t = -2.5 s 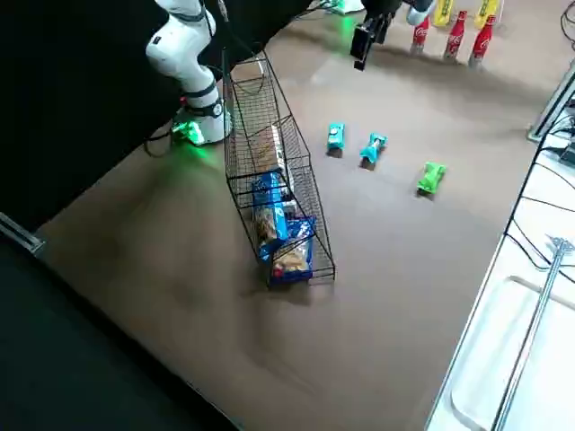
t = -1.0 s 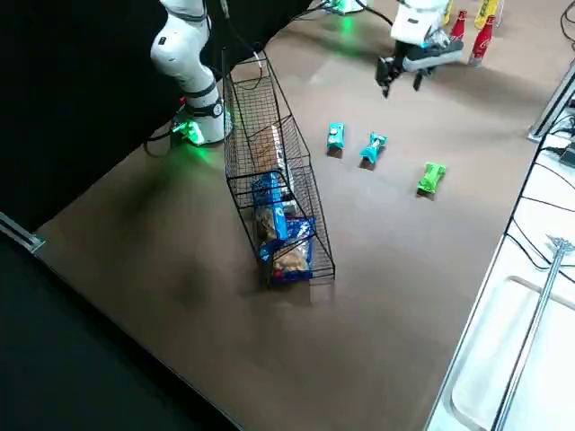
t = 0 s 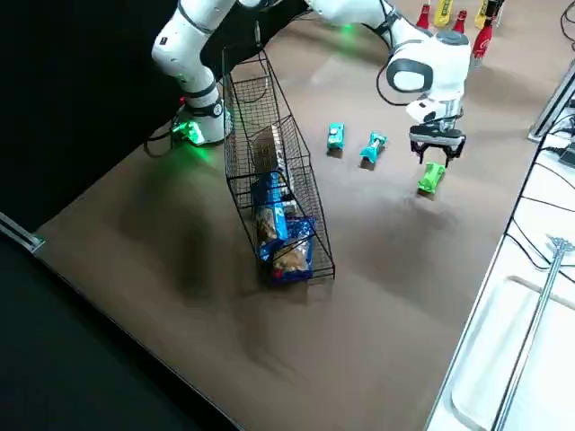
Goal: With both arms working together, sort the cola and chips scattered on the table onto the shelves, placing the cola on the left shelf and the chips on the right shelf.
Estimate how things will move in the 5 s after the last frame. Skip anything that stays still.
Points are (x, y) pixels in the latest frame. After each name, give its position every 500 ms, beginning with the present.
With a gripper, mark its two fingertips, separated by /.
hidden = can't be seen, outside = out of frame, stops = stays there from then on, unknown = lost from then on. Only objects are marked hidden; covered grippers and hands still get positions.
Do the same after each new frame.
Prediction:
green chip bag: (431, 178) (431, 178) (431, 178) (432, 177) (432, 176) (401, 149) (359, 113) (327, 116) (298, 134) (270, 152) (261, 162)
robot's left gripper: (490, 22)/(495, 14) (490, 22)/(494, 16) (489, 23)/(492, 19) (490, 22)/(492, 18) outside outside outside outside outside outside outside
robot's right gripper: (422, 161)/(446, 164) (429, 170)/(451, 173) (429, 170)/(450, 173) (429, 174)/(441, 175) (433, 174)/(435, 174) (420, 140)/(422, 141) (360, 105)/(362, 105) (296, 93)/(298, 93) (259, 116)/(261, 116) (268, 144)/(269, 144) (250, 150)/(269, 152)

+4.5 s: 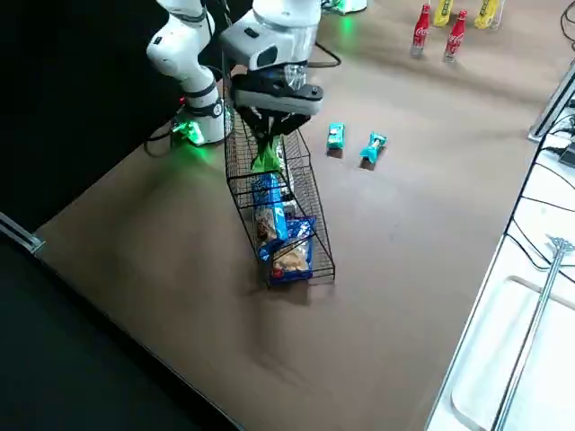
green chip bag: (268, 154) (261, 162) stops
teal chip bag: (374, 147) (374, 147) (374, 147) (374, 147) (374, 147) (374, 147) (373, 148) (373, 148) (367, 140) (352, 119) (337, 98)
red cola bottle: (456, 37) (456, 37) (456, 37) (456, 37) (456, 37) (456, 37) (456, 37) (456, 37) (457, 36) (462, 34) (467, 32)
robot's left gripper: outside outside outside outside outside outside (463, 5)/outside (458, 17)/(467, 7) (459, 17)/(464, 11) stops
robot's right gripper: (267, 146)/(268, 146) (250, 150)/(270, 151) (270, 115)/(289, 116) (324, 81)/(343, 79) (351, 112)/(373, 108) (360, 117)/(380, 121) (368, 127)/(384, 135) (370, 133)/(384, 142) (370, 144)/(377, 149) (379, 141)/(383, 143) (351, 105)/(355, 107)

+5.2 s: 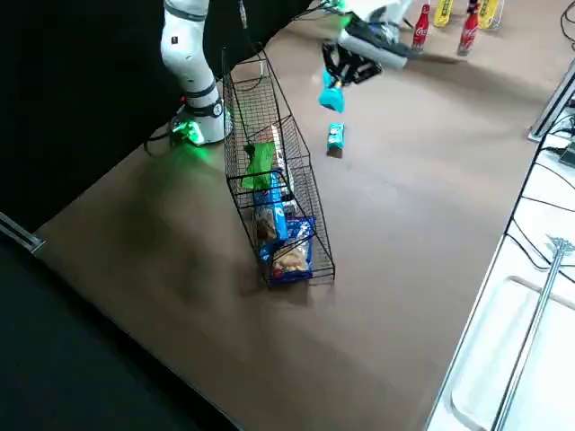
teal chip bag: (332, 90) (290, 76) (273, 83) (269, 100) (265, 118) stops
robot's left gripper: (469, 12)/(471, 8) outside outside outside outside outside outside outside outside stops
robot's right gripper: (333, 92)/(338, 94) (286, 69)/(291, 71) (255, 91)/(260, 94) (261, 109)/(265, 111) (259, 108)/(272, 114) (259, 82)/(273, 88) (307, 59)/(324, 60) (334, 90)/(359, 88) (336, 100)/(362, 103) (334, 116)/(352, 123) (334, 122)/(348, 130)

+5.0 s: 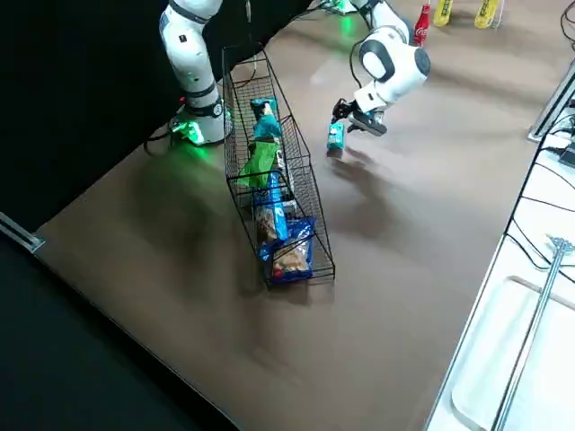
teal chip bag: (336, 136) (331, 136) (340, 131) (338, 106) (317, 84) (287, 78) (258, 71) (253, 76) (253, 83) (252, 89) (252, 90)
robot's left gripper: outside outside outside outside outside outside (424, 8)/outside (423, 12)/(430, 4) stops
robot's right gripper: (334, 122)/(348, 130) (332, 131)/(337, 134) (344, 132)/(345, 133) (350, 101)/(351, 101) (320, 60)/(321, 60) (277, 45)/(278, 46) (263, 62)/(264, 62) (256, 72)/(263, 75) (257, 66)/(271, 71) (295, 61)/(308, 62) (341, 72)/(354, 68)

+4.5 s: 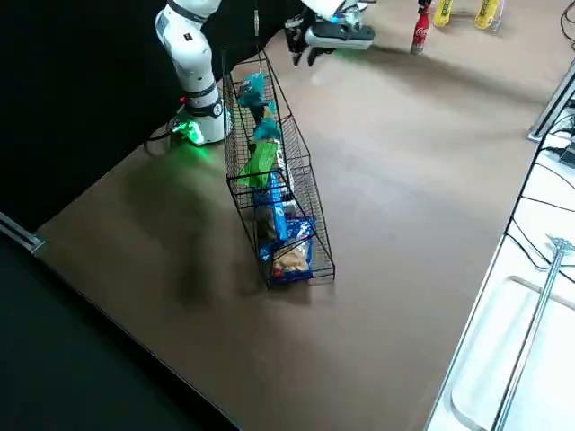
red cola bottle: (420, 31) (420, 30) (426, 20) (432, 8) hidden hidden hidden hidden hidden hidden hidden
robot's left gripper: (423, 12)/(428, 6) (424, 12)/(428, 7) (424, 12)/(427, 8) (432, 3)/outside outside outside outside outside outside outside outside
robot's right gripper: (298, 62)/(311, 63) (343, 72)/(356, 68) (351, 72)/(381, 59) (353, 71)/(384, 57) (357, 71)/(387, 57) (358, 83)/(388, 66) (361, 88)/(390, 67) (370, 72)/(393, 49) (382, 58)/(399, 36) (373, 69)/(387, 46) (370, 62)/(384, 39)

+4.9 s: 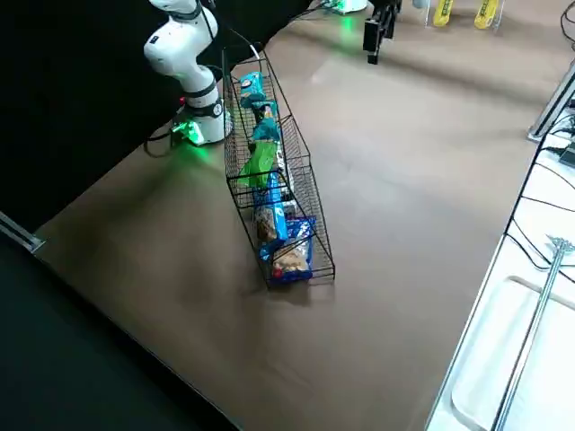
robot's right gripper: (372, 63)/(385, 39) (360, 69)/(377, 46) (350, 60)/(366, 37) (352, 52)/(368, 29) (350, 50)/(367, 27) (341, 49)/(359, 27) (336, 45)/(353, 24) (331, 49)/(349, 28) (331, 48)/(349, 28) (321, 39)/(340, 19) (326, 39)/(344, 18)

